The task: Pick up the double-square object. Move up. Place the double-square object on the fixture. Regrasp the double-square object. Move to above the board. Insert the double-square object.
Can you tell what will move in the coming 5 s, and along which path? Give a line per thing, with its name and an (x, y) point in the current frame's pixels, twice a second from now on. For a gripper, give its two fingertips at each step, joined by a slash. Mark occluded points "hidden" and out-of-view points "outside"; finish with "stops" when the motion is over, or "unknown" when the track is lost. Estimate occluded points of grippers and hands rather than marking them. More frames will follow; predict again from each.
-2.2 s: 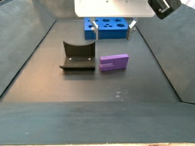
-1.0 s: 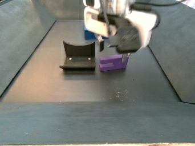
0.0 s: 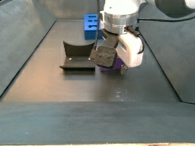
purple double-square block: (114, 62) (114, 63) (113, 62) (112, 59) (113, 49) (114, 38) (111, 22) (108, 6) (100, 1) (93, 3) (85, 10)
gripper: (112, 59)/(123, 72) (115, 62)/(120, 67) (114, 60)/(118, 66) (114, 58)/(118, 63) (115, 48)/(119, 53) (116, 36)/(121, 42) (118, 20)/(124, 24) (108, 7)/(115, 11) (98, 2)/(108, 4) (90, 1)/(101, 2) (80, 14)/(92, 15)

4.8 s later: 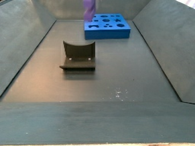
purple double-square block: (90, 6) (79, 15) (77, 16) (78, 28) (78, 40) (78, 50) stops
gripper: (85, 9)/(97, 10) (73, 14)/(85, 15) (72, 13)/(84, 13) (73, 27)/(84, 27) (74, 45)/(84, 45) (73, 47)/(83, 46) (65, 40)/(88, 40) (62, 24)/(87, 23) (63, 5)/(88, 4) stops

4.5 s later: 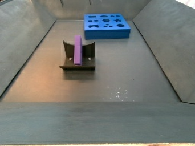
purple double-square block: (78, 50) (78, 50) (78, 50) (78, 50) (78, 50) (78, 50) (78, 50) (78, 50) (78, 50) (80, 48) (85, 35)
gripper: (64, 5)/(89, 3) (64, 6)/(89, 4) (63, 6)/(90, 4) (64, 5)/(91, 4) (63, 3)/(91, 2) (65, 11)/(92, 9) (68, 30)/(93, 28) (69, 43)/(92, 41) (69, 50)/(91, 48) (76, 48)/(86, 47) (80, 33)/(90, 33)

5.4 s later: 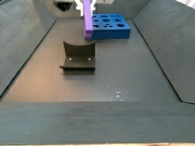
purple double-square block: (88, 18) (89, 2) hidden hidden hidden hidden hidden hidden (103, 0) (101, 4) (98, 9)
gripper: (82, 17)/(93, 17) outside outside outside outside outside outside outside outside outside (99, 3)/(100, 6)

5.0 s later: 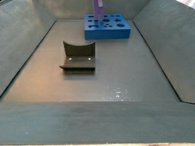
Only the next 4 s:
purple double-square block: (98, 9) (97, 8) (94, 9) (93, 10) (93, 10) (93, 10) (93, 10) (93, 11) (93, 12)
gripper: (99, 3)/(100, 6) (97, 3)/(97, 6) (95, 4)/(94, 6) (94, 5)/(94, 7) (94, 6)/(94, 8) (94, 6)/(94, 8) (96, 6)/(97, 8) (94, 7)/(95, 9) (94, 7)/(95, 9)

